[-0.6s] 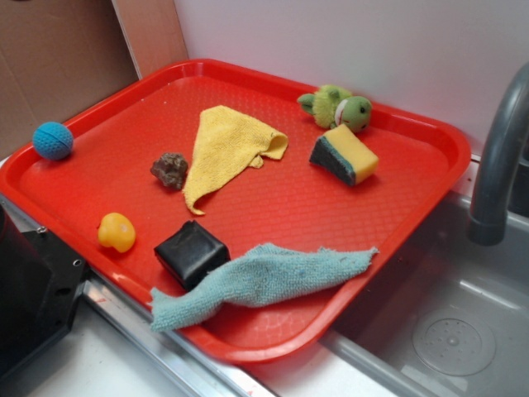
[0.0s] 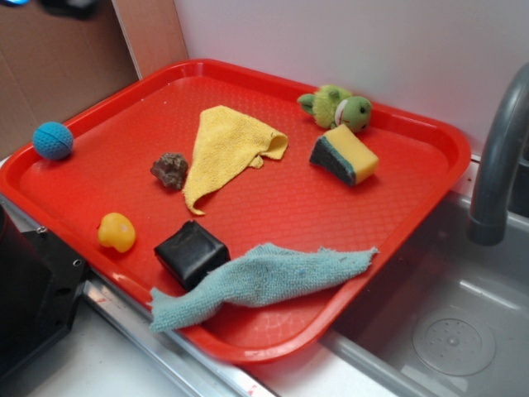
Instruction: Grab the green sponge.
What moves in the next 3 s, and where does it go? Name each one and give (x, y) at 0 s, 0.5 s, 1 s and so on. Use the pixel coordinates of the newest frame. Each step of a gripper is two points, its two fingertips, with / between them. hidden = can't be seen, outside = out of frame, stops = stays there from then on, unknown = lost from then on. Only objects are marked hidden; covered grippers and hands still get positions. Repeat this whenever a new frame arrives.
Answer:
yellow and green sponge: (344, 156) (346, 156) (349, 156) (351, 156) (314, 120) (268, 75) (222, 30)
robot's right gripper: (45, 17)/(97, 24) (233, 79)/(303, 68) (277, 87)/(346, 68) (307, 125)/(376, 116) (336, 176)/(405, 176) (321, 173)/(363, 177) (229, 27)/(253, 29)

